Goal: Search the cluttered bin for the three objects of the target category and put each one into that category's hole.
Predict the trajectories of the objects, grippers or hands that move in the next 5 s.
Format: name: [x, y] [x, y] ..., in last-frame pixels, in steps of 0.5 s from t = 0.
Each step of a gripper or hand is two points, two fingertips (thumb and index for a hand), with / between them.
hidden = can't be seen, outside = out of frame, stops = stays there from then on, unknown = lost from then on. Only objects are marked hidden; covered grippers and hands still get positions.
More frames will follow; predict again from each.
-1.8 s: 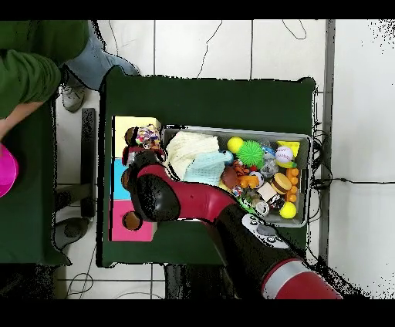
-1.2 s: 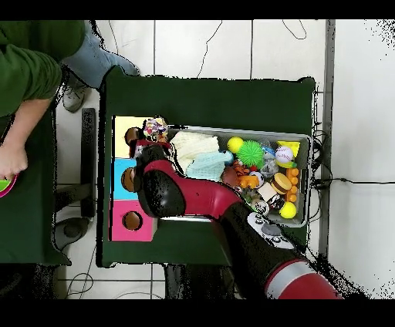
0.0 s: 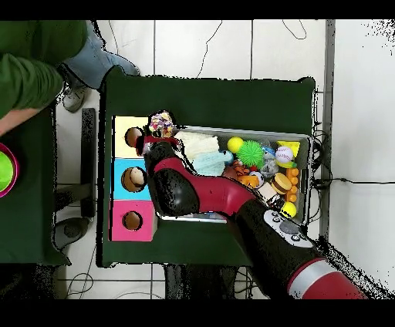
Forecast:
multicolored spotted plush toy: [161, 124] [156, 124] [132, 134] [111, 146] [106, 153] [111, 150] [117, 146] [126, 142] [126, 142] [126, 142] [135, 141]
human hand: outside [1, 189]/[6, 194] outside outside outside outside outside [0, 180]/[2, 184] [0, 181]/[2, 186] [0, 180]/[2, 185] [0, 185]/[3, 190]
gripper: [151, 127]/[151, 127] [148, 127]/[148, 127] [122, 139]/[122, 139] [101, 157]/[101, 157] [106, 164]/[106, 164] [111, 161]/[111, 161] [115, 154]/[115, 154] [128, 153]/[128, 153] [128, 153]/[128, 153] [128, 153]/[128, 153] [137, 151]/[137, 151]

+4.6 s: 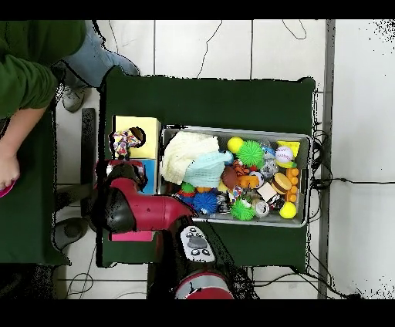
multicolored spotted plush toy: [126, 142] [137, 140] [147, 139] [152, 139] [153, 138] [153, 137] [152, 137] [145, 138] [141, 135] [147, 126] [151, 117]
human hand: [0, 184]/[2, 189] [0, 185]/[4, 190] [0, 186]/[5, 191] [1, 182]/[6, 188] [1, 178]/[7, 186] [0, 182]/[6, 191] [0, 187]/[4, 194] [0, 187]/[5, 196] outside outside [0, 175]/[6, 183]
gripper: [128, 153]/[128, 153] [143, 150]/[143, 150] [162, 148]/[162, 148] [164, 148]/[164, 148] [165, 145]/[165, 145] [163, 143]/[163, 143] [162, 146]/[162, 146] [150, 152]/[150, 152] [148, 148]/[148, 148] [154, 132]/[154, 132] [154, 127]/[154, 127]

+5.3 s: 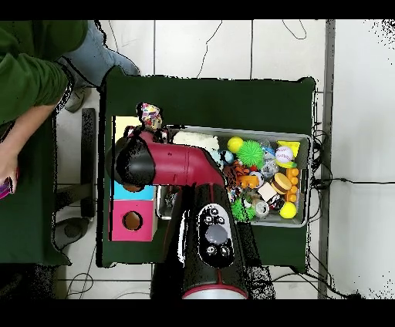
multicolored spotted plush toy: [150, 116] [150, 118] [147, 121] [143, 126] [139, 132] [138, 135] [136, 137] [133, 137] [130, 137] [132, 137] [135, 135]
pink plastic bowl: [2, 172] [1, 160] [0, 112] [0, 104] [0, 62] hidden hidden hidden hidden hidden hidden
human hand: [0, 183]/[12, 193] [0, 172]/[9, 182] [0, 131]/[3, 136] [0, 124]/[1, 131] [1, 43]/[0, 64] outside outside outside outside outside outside
gripper: [152, 128]/[152, 128] [151, 129]/[151, 129] [148, 134]/[148, 134] [143, 139]/[143, 139] [141, 145]/[141, 145] [139, 149]/[139, 149] [131, 151]/[131, 151] [129, 152]/[129, 152] [127, 150]/[127, 150] [130, 148]/[130, 148] [142, 146]/[142, 146]

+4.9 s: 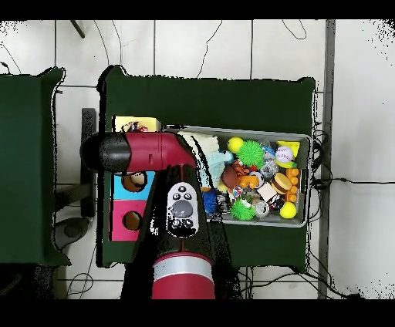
gripper: [138, 146]/[139, 146] [147, 144]/[147, 144] [147, 142]/[147, 142] [147, 142]/[147, 142] [147, 142]/[147, 142] [146, 142]/[146, 142] [146, 142]/[146, 142] [146, 143]/[146, 143] [146, 142]/[146, 142] [147, 141]/[147, 141] [149, 131]/[149, 131]

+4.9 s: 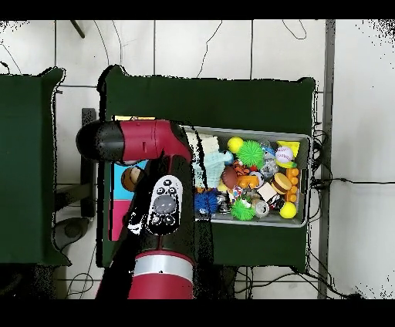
gripper: [148, 135]/[148, 135] [148, 127]/[148, 127] [147, 124]/[147, 124] [145, 122]/[145, 122] [141, 129]/[141, 129] [138, 146]/[138, 146] [137, 145]/[137, 145] [138, 144]/[138, 144] [141, 135]/[141, 135] [142, 135]/[142, 135] [144, 137]/[144, 137]

